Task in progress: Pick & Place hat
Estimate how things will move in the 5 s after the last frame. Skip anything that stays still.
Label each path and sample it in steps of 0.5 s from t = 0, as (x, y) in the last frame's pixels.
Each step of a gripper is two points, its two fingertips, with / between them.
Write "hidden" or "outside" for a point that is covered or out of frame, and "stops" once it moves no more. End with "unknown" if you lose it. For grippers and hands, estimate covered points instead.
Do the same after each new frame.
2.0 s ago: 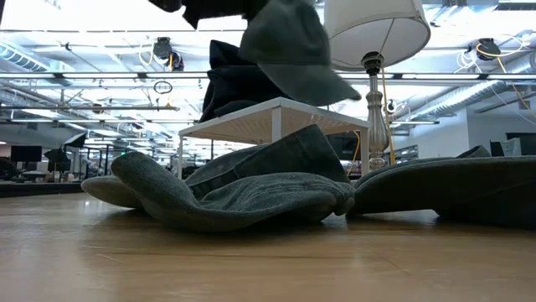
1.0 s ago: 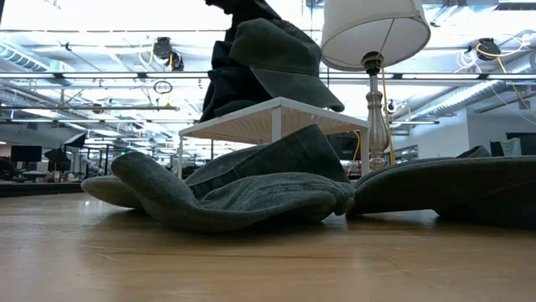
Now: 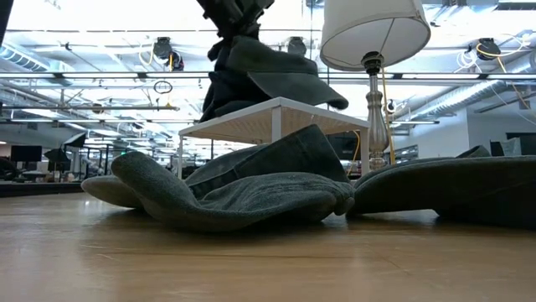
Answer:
robot's left gripper: (265, 67)/(265, 67) (263, 69)/(264, 68) (264, 37)/(273, 28) (281, 58)/(288, 53) (279, 94)/(286, 92) (274, 67)/(281, 64) outside outside outside outside outside
robot's right gripper: outside outside outside outside outside outside outside outside (408, 40)/(411, 64) (420, 110)/(416, 121) (434, 165)/(427, 171)

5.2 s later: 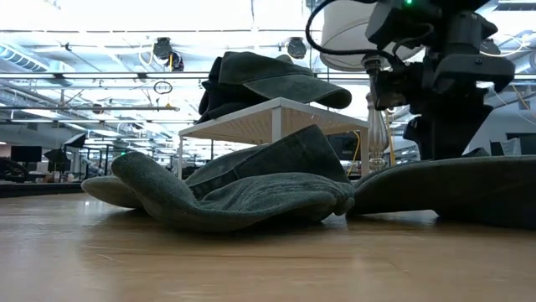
olive green cap: (459, 188) (460, 178) (441, 102) (386, 32) hidden hidden hidden hidden hidden hidden (283, 1)
robot's right gripper: (439, 169)/(432, 176) (454, 161)/(453, 161) (445, 70)/(445, 71) outside outside outside outside outside outside outside outside

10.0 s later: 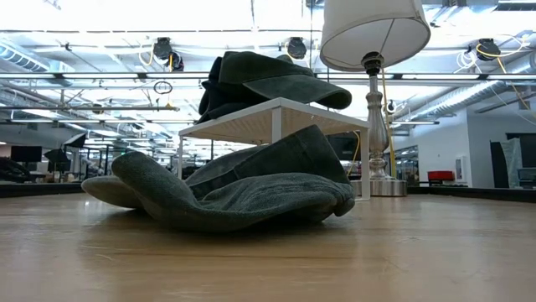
olive green cap: (281, 79) (281, 79) (281, 79) (281, 79) (281, 79) (281, 79) (281, 79) (282, 79) (287, 78) (291, 80) (295, 82)
olive green cap: hidden hidden hidden hidden hidden (144, 3) hidden (296, 9) (285, 23) (280, 27) (276, 31)
robot's left gripper: outside outside outside outside outside outside outside outside outside outside (282, 3)/(283, 0)

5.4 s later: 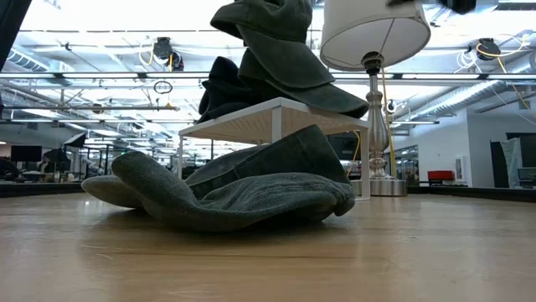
olive green cap: (298, 84) (288, 86) (281, 88) stops
olive green cap: (272, 34) (266, 34) (261, 32) (264, 16) (282, 10) (274, 31) (269, 54) (268, 68) (269, 72) (274, 72) (275, 72)
robot's left gripper: (279, 9)/(279, 6) (276, 13)/(277, 11) outside outside outside outside (275, 29)/(276, 27) (271, 63)/(272, 62) (262, 56)/(271, 51) (244, 4)/outside outside
robot's right gripper: outside (369, 107)/(376, 111) (328, 94)/(336, 102) (328, 92)/(335, 100) (323, 87)/(330, 94) (322, 85)/(328, 93) (322, 86)/(328, 93) (322, 86)/(328, 92) (322, 86)/(328, 92) (330, 93)/(338, 101) (362, 69)/(368, 84)

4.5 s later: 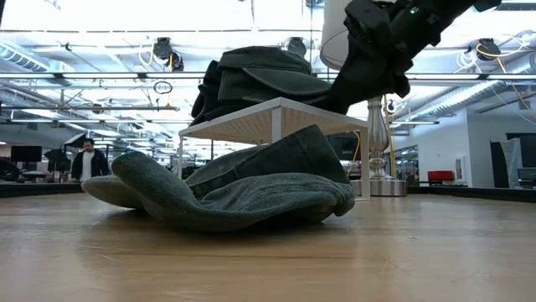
olive green cap: (229, 184) (229, 184) (229, 184) (229, 184) (229, 184) (229, 184) (229, 184) (223, 187) (195, 179) (185, 83) (213, 12)
robot's left gripper: (244, 4)/outside outside outside outside (94, 92)/(142, 63) (54, 120)/(117, 85) (99, 217)/(160, 169) (130, 206)/(149, 189) (114, 157)/(115, 156) (128, 40)/(129, 39) outside
robot's right gripper: (330, 93)/(338, 101) (362, 69)/(368, 84) (377, 52)/(379, 73) (372, 34)/(372, 70) (374, 36)/(370, 69) (381, 33)/(375, 68) (380, 32)/(374, 68) (383, 30)/(378, 65) outside outside outside

